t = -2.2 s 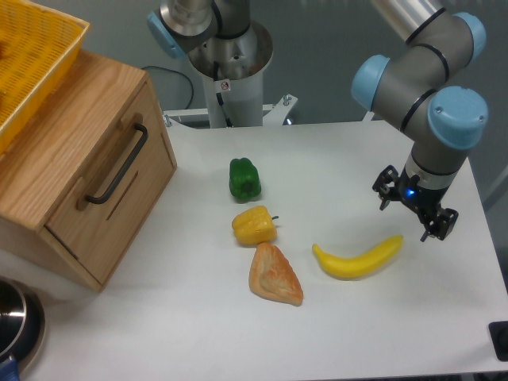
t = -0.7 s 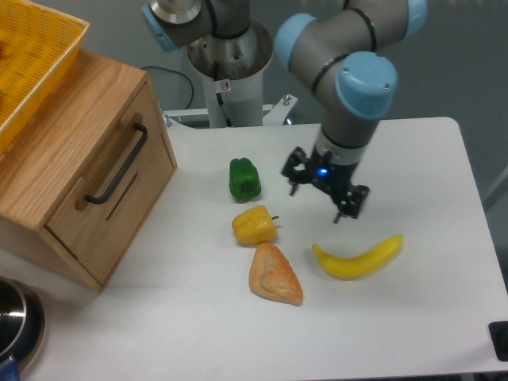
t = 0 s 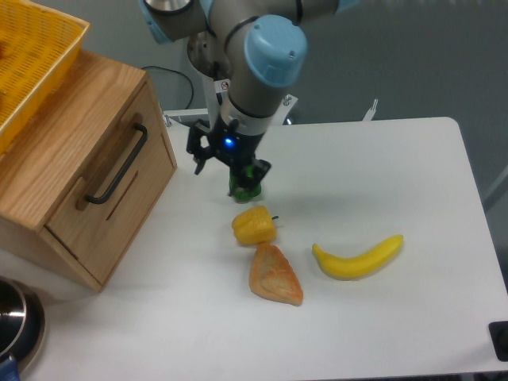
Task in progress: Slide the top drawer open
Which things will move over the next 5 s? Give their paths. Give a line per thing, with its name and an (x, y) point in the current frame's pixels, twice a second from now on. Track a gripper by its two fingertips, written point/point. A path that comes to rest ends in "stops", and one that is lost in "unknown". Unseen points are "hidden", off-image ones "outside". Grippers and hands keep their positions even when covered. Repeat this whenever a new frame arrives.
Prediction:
wooden top drawer with black handle: (73, 160) (73, 160) (73, 160) (73, 160) (73, 160) (73, 160) (73, 160) (73, 160) (74, 161) (77, 162) (83, 164)
gripper: (224, 189)/(204, 176) (178, 166)/(178, 166) (150, 147)/(150, 147) (135, 144)/(135, 144) (127, 147)/(127, 147) (122, 150)/(122, 150) (122, 152)/(122, 152) (122, 156)/(122, 156) (123, 159)/(123, 159) (127, 160)/(127, 160) (133, 162)/(133, 162)

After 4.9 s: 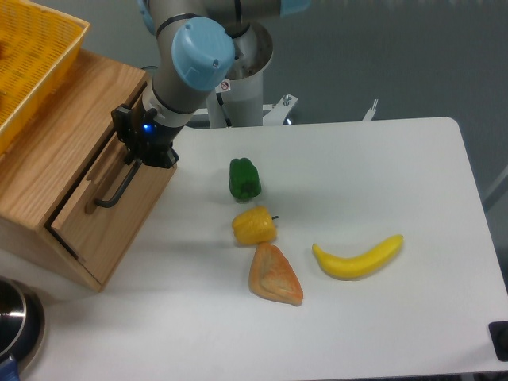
wooden top drawer with black handle: (81, 164) (90, 167) (100, 171) (109, 175) (118, 179) (128, 182) (132, 183) (136, 185) (139, 186) stops
gripper: (131, 161)/(131, 161) (140, 166)/(140, 166) (150, 171)/(150, 171) (157, 174)/(157, 174) (170, 176)/(170, 176) (180, 177)/(180, 177) (183, 177)/(183, 177) (189, 178)/(189, 178) (195, 178)/(195, 178) (197, 178)/(197, 178) (191, 171)/(187, 168)

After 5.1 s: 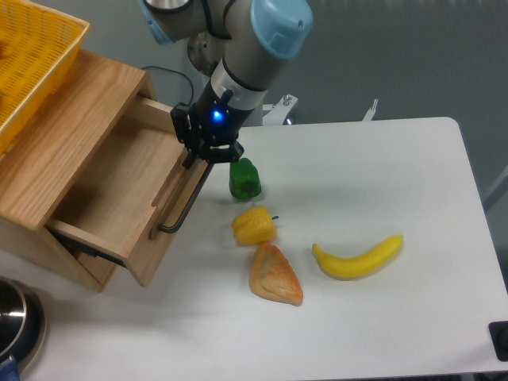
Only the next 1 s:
gripper: (190, 168)/(185, 164) (225, 163)/(216, 158) (325, 178)/(297, 164)

